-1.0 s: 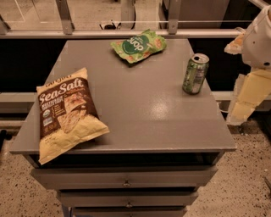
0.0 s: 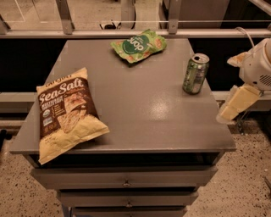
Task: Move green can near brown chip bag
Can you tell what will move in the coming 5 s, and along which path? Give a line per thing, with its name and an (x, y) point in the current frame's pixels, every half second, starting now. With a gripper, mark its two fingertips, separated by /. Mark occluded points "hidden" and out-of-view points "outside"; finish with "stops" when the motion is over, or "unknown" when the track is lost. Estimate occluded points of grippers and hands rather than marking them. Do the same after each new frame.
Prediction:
green can: (196, 74) (196, 74) (195, 73) (195, 72) (194, 70) (195, 63) (195, 59) (181, 61) (145, 67) (129, 69) (119, 75)
robot gripper: (219, 120)/(229, 62) (211, 106)/(231, 56) (203, 93)/(222, 56) (194, 82)/(207, 59) (185, 70)/(193, 62) (186, 63)/(194, 55) (187, 58)/(194, 51) (173, 61)/(180, 53) (137, 67)/(144, 59) (121, 70)/(127, 61) (112, 76)/(117, 66)

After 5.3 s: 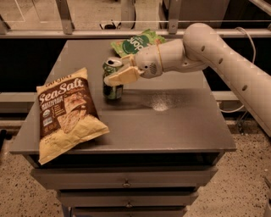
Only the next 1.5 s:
green can: (113, 79) (111, 83) stops
robot gripper: (106, 81)/(111, 69) (106, 90)/(109, 63) (114, 91)/(119, 57) (122, 88)/(131, 53)

